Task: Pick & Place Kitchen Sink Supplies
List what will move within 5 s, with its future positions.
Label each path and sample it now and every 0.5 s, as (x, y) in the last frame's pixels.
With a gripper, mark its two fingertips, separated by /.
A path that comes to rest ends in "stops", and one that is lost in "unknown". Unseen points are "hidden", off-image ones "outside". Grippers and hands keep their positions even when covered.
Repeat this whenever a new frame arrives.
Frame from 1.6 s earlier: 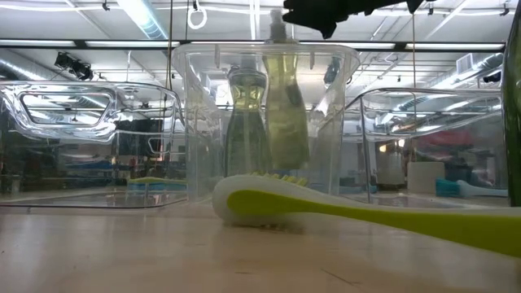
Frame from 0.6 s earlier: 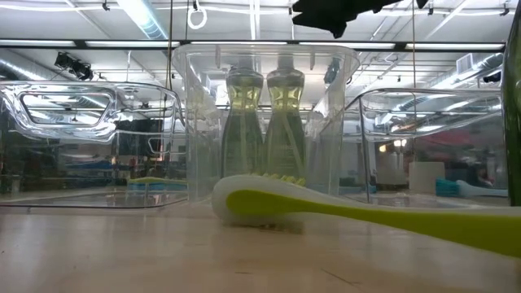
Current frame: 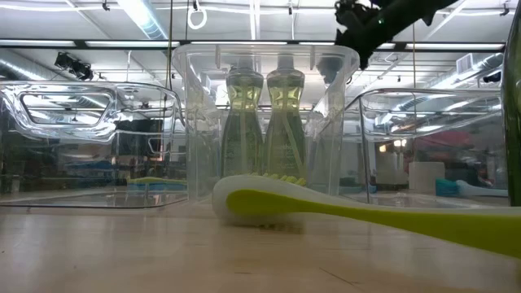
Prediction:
blue sponge: (348, 190) (348, 190) (348, 190) (348, 190) (348, 190) (348, 190) (348, 190) (345, 174) (348, 138) (363, 111) (379, 96)
robot's right gripper: (316, 67)/(319, 73) (336, 115)/(342, 118) (334, 151)/(345, 153) (332, 171)/(347, 172) (333, 186)/(348, 186) (334, 190)/(350, 192) (339, 191)/(345, 192) (339, 174)/(339, 174) (347, 128)/(347, 128) (365, 114)/(365, 114) (379, 103)/(379, 103)

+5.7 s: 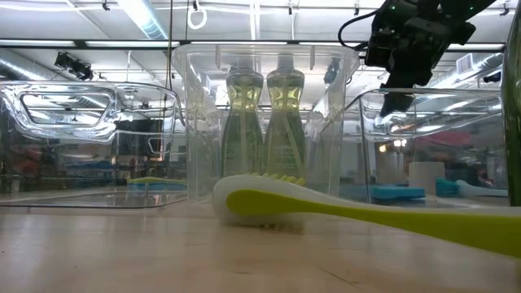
robot's right gripper: (381, 101)/(376, 116) (373, 126)/(378, 131) (408, 120)/(414, 126) (427, 121)/(434, 127) (448, 141)/(458, 148) (463, 138)/(470, 148) (480, 133)/(482, 145) (478, 133)/(481, 144) (461, 113)/(462, 128) outside/(512, 98) outside

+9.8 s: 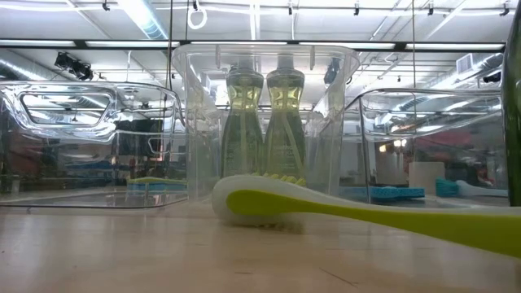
blue sponge: hidden (487, 30) (439, 109) (401, 175) (399, 189) stops
robot's right gripper: outside (505, 29)/(505, 29) (422, 54)/(420, 56) (418, 53)/(398, 67) (389, 89)/(390, 96) (369, 111)/(371, 116) (400, 108)/(406, 112) (447, 128)/(464, 134) (463, 159)/(488, 162) (452, 173)/(481, 176) (454, 172)/(482, 176)

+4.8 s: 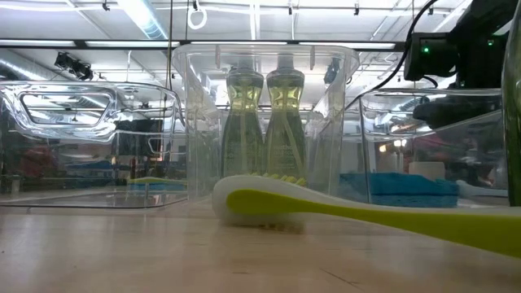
blue and white dish brush: (484, 190) (484, 190) (484, 190) (486, 190) (486, 186) (476, 162) (437, 103) (381, 37) (363, 6) hidden (305, 2)
robot's right gripper: (456, 173)/(482, 176) (462, 185)/(493, 189) (460, 195)/(491, 200) (462, 196)/(487, 199) (469, 196)/(474, 197) (456, 165)/(460, 165) (415, 96)/(418, 97) (346, 13)/(347, 16) outside outside outside

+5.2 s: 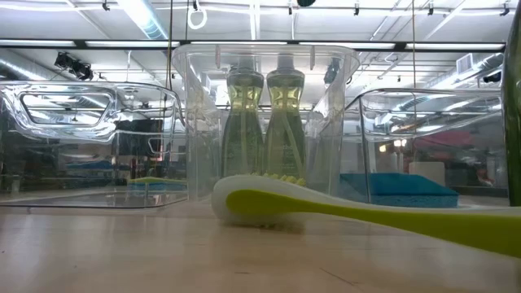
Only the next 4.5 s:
blue and white dish brush: (305, 2) (298, 1) (290, 1) (288, 1) (289, 1) (291, 2) (293, 2) (294, 1) (294, 1) hidden

